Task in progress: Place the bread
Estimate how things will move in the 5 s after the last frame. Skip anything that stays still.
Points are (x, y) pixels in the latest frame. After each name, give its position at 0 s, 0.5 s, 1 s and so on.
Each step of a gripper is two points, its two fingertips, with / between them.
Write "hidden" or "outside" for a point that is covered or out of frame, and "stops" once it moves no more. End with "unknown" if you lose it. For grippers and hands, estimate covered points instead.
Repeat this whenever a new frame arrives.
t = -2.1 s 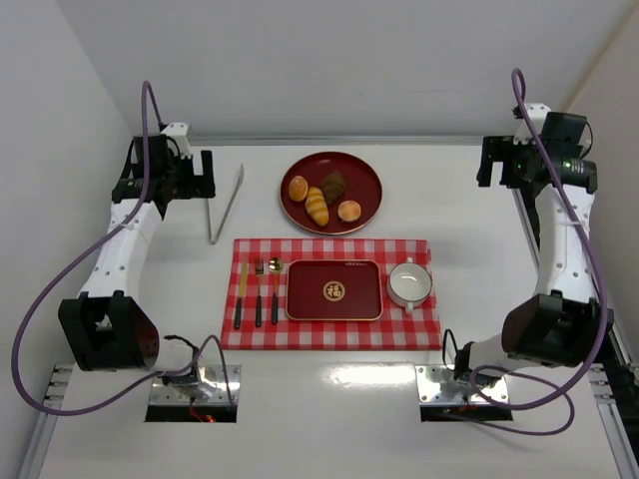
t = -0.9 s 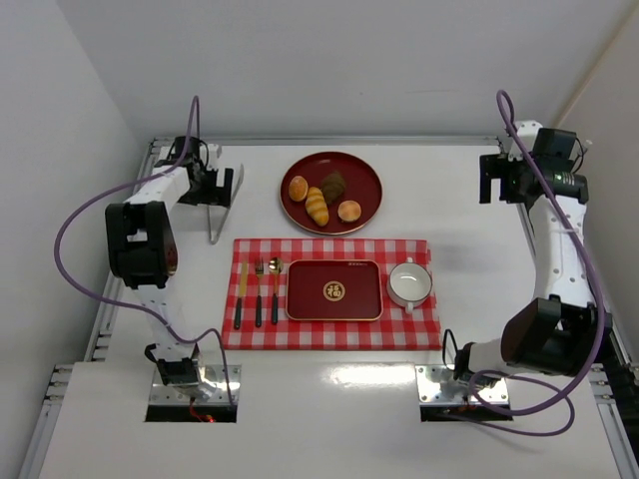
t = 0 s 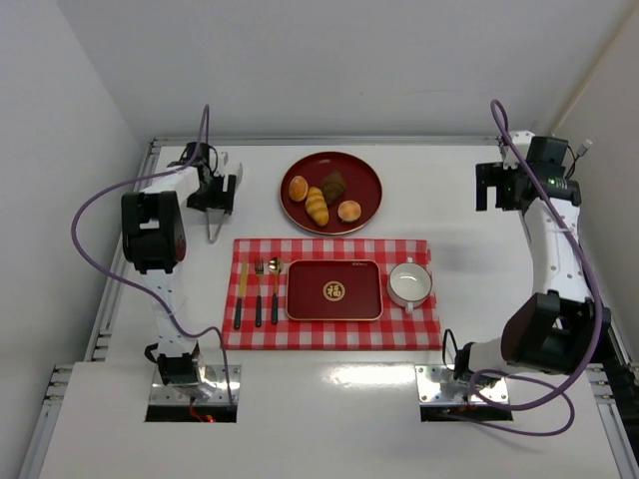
metal tongs: (221, 201) (227, 184) (236, 171) (255, 187) (276, 192) (276, 189) (279, 192) (281, 195) (280, 193) (271, 189) (286, 252)
oval sesame bread bun: (298, 189) (298, 189) (298, 189) (298, 189) (298, 189) (298, 189) (298, 189) (298, 188) (297, 184) (296, 175) (320, 244)
left gripper: (219, 177)/(233, 176) (225, 164)/(234, 165) (232, 153)/(241, 156) (257, 158)/(266, 162) (284, 160)/(293, 165) (285, 156)/(295, 161) (287, 161)/(298, 166) (288, 165)/(299, 169) (286, 169)/(294, 173) (278, 165)/(285, 169) (297, 235)/(302, 244)

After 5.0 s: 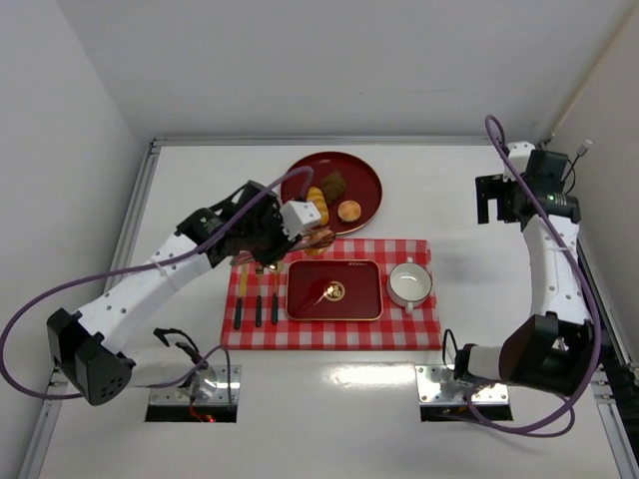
metal tongs: (285, 249) (301, 280) (304, 284) (304, 283) (302, 283) (298, 290) (296, 260) (254, 209) (213, 189) (212, 198) (215, 206)
oval sesame bread bun: (318, 239) (332, 281) (336, 283) (335, 282) (335, 282) (328, 289) stops
left gripper: (295, 232)/(300, 241) (323, 265)/(327, 275) (326, 269)/(330, 278) (326, 266)/(331, 277) (324, 265)/(329, 276) (321, 271)/(326, 284) (309, 241)/(316, 255) (259, 192)/(271, 201) (219, 174)/(229, 176) (215, 180)/(226, 180) (215, 183)/(229, 183)

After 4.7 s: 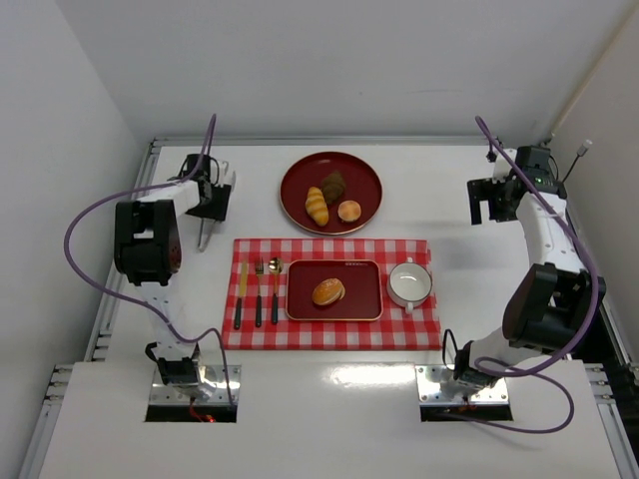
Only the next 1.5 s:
left gripper: (217, 185)/(229, 186) (214, 183)/(230, 182) (190, 179)/(209, 176) (173, 177)/(193, 173)
right gripper: (476, 224)/(494, 221) (474, 225)/(493, 222) (483, 222)/(502, 220) (489, 220)/(508, 218)

